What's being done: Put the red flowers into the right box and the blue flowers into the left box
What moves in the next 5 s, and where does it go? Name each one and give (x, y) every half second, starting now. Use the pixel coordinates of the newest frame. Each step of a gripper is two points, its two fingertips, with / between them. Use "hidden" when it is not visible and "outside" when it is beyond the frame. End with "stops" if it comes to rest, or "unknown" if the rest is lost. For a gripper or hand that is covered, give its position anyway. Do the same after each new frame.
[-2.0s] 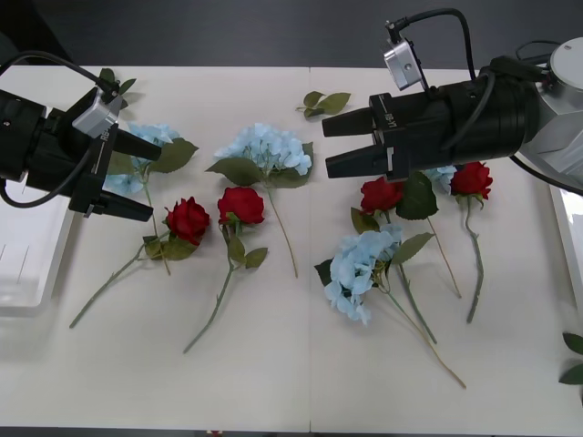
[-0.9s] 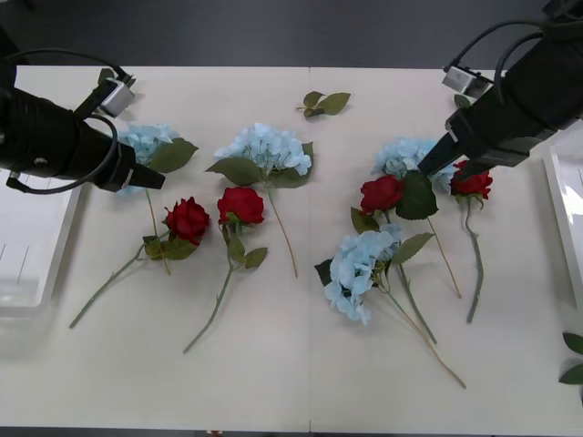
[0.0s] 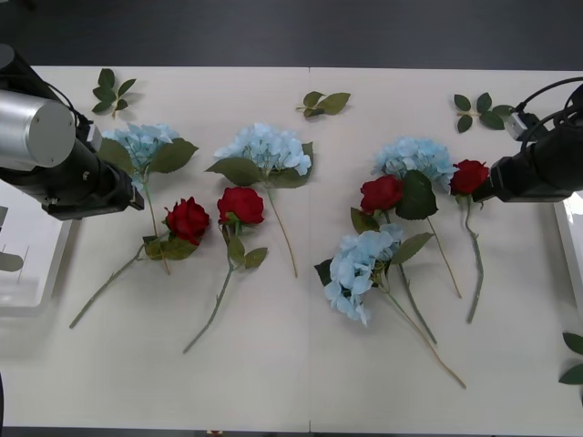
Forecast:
blue hydrangea: (143, 171) (143, 171) (143, 171) (143, 171) (143, 171) (143, 171) (143, 171) (106, 130) (69, 89) hidden hidden
red rose: (472, 211) (472, 211) (472, 211) (472, 211) (479, 207) (497, 195) (516, 184) hidden hidden hidden hidden
red rose: (162, 246) (162, 246) (162, 246) (162, 246) (162, 246) (162, 246) (162, 247) (152, 249) (142, 252) stops
robot's left gripper: (138, 205)/(84, 214) (122, 202)/(69, 225) (118, 192)/(67, 215) (138, 199)/(87, 216) (169, 204)/(120, 217) (171, 208)/(124, 219) (154, 209)/(142, 211) (145, 197)/(144, 197) (66, 137)/(65, 137) outside outside
robot's right gripper: (477, 198)/(521, 197) (472, 213)/(514, 210) (458, 216)/(499, 213) (451, 218)/(490, 215) (455, 223)/(477, 220) (467, 218)/(467, 218) (510, 194)/(510, 194) outside outside outside outside

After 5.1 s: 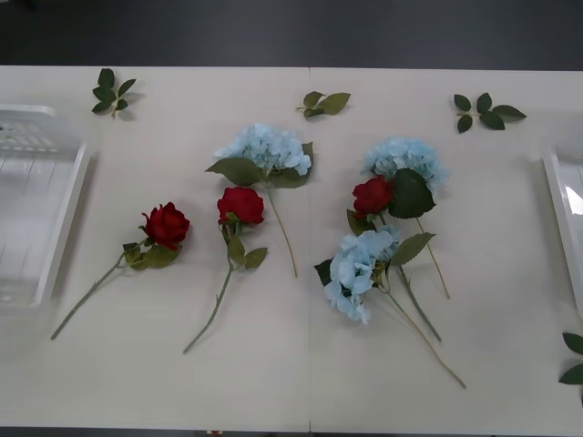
red rose: (142, 252) (142, 252) (142, 252) (142, 252) (142, 252) (142, 252) (142, 252) (142, 252) (142, 255) (144, 243) (152, 220)
blue hydrangea: (408, 187) (408, 187) (408, 187) (408, 187) (408, 187) (407, 184) (405, 182) (406, 182) (415, 173) (441, 144) (471, 109)
robot's left gripper: outside outside (23, 179)/outside (124, 229)/(108, 192) (112, 247)/(100, 206) (138, 264)/(124, 225) (136, 270)/(121, 232) (145, 278)/(128, 241) (137, 261)/(134, 253) (136, 257)/(136, 256) (140, 223)/(139, 223)
robot's right gripper: outside (551, 184)/outside (484, 184)/(527, 168) (457, 211)/(506, 203) (415, 229)/(462, 219) (394, 215)/(439, 211) (393, 221)/(433, 217) (404, 212)/(409, 211) (407, 207)/(407, 207) (468, 177)/(468, 177) (460, 145)/(460, 145)

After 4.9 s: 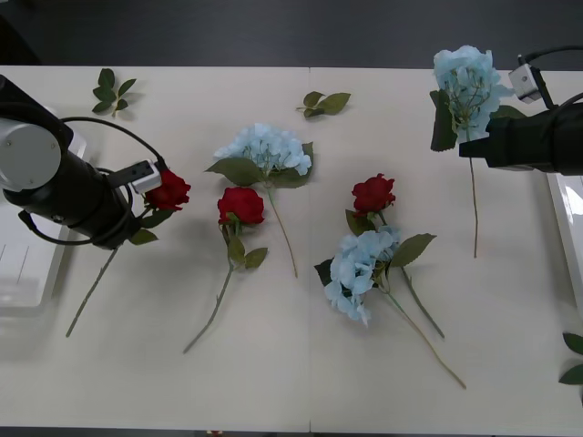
red rose: (146, 224) (179, 206) (203, 164) (228, 123) (257, 93) (296, 84) (312, 87) stops
blue hydrangea: (468, 113) (485, 91) (519, 102) (530, 140) (526, 178) (491, 215) stops
robot's left gripper: (135, 229)/(135, 229) (171, 221)/(171, 220) (204, 189)/(204, 189) (218, 165)/(218, 165) (271, 111)/(270, 111) (297, 104)/(297, 104) (318, 109)/(318, 109) stops
robot's right gripper: (462, 150)/(462, 150) (473, 135)/(473, 135) (502, 146)/(502, 146) (516, 180)/(516, 180) (532, 209)/(532, 209) (521, 230)/(535, 225) (505, 231)/(521, 224) (492, 185)/(488, 177) (436, 222)/(422, 208) (376, 230)/(370, 220) (314, 220)/(317, 212)

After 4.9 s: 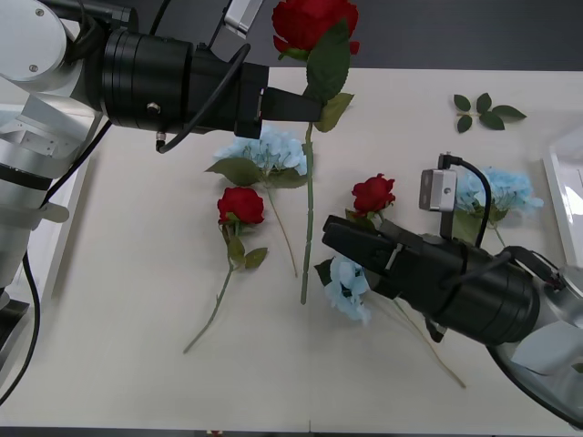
red rose: (316, 89) (316, 89) (315, 89) (316, 88) (319, 88) (387, 105) (530, 123) hidden hidden hidden (577, 187)
robot's left gripper: (318, 109)/(318, 109) (318, 109)/(318, 109) (318, 109)/(318, 109) (321, 110)/(315, 108) (327, 112)/(311, 107) (303, 125)/(288, 115) (215, 162)/(200, 146) (195, 221)/(162, 204) (222, 256)/(179, 241) (250, 277)/(205, 260) (247, 266)/(204, 250)
robot's right gripper: (323, 227)/(323, 220) (280, 208)/(287, 203) (277, 196)/(278, 196) (277, 196)/(278, 196) (280, 195)/(280, 195) (369, 204)/(369, 204) (524, 200)/(524, 200) outside outside outside outside

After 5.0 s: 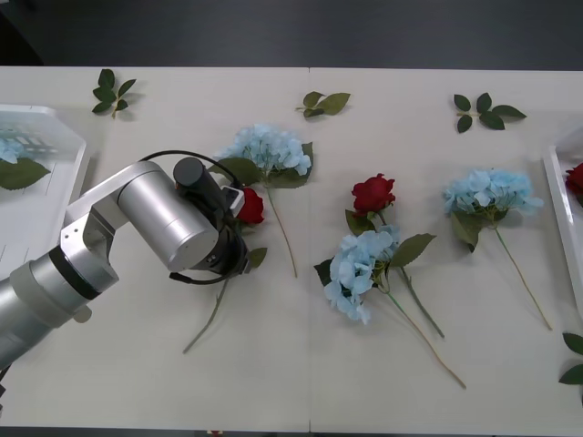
red rose: (234, 243) (234, 243) (234, 243) (234, 221) (235, 187) (250, 151) (268, 121) (272, 97) (272, 88) stops
robot's left gripper: (247, 266)/(204, 249) (249, 266)/(205, 249) (246, 277)/(210, 259) (229, 271)/(228, 271) (232, 234)/(232, 234) (241, 195)/(240, 195) (276, 175)/(276, 175) (280, 152)/(280, 152) (282, 146)/(282, 146) stops
robot's right gripper: outside outside (552, 229)/(579, 227) (532, 218)/(561, 211) (498, 244)/(525, 234) (494, 241)/(520, 231) (497, 247)/(502, 244) (488, 246)/(488, 245) (484, 243)/(518, 230) (487, 237)/(530, 218) (468, 205)/(500, 194)

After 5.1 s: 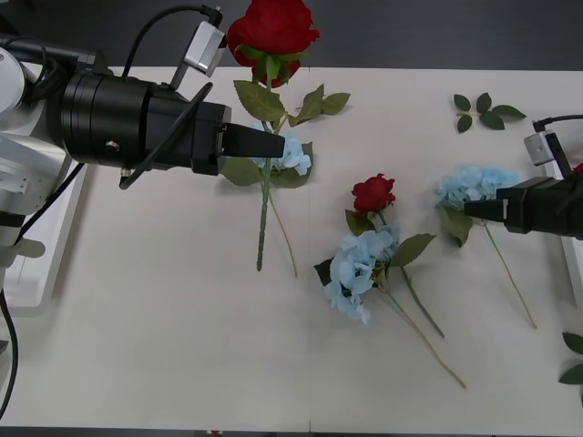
red rose: (272, 87) (272, 87) (272, 87) (272, 87) (272, 87) (272, 87) (272, 92) (282, 97) (330, 98) (378, 99) (535, 102)
robot's left gripper: (282, 146)/(282, 146) (282, 146)/(282, 146) (282, 146)/(282, 146) (282, 146)/(282, 146) (282, 146)/(282, 146) (282, 146)/(282, 146) (282, 146)/(282, 146) (283, 146)/(281, 143) (284, 148)/(280, 142) (289, 149)/(278, 141) (272, 158)/(241, 154)
robot's right gripper: (467, 208)/(494, 196) (468, 239)/(467, 224) (433, 239)/(411, 226) (362, 233)/(341, 221) (287, 223)/(284, 221) (233, 204)/(238, 205) (234, 201)/(235, 202) (233, 200)/(233, 200) (247, 205)/(248, 205) (354, 190)/(355, 190) (537, 202)/(538, 202)

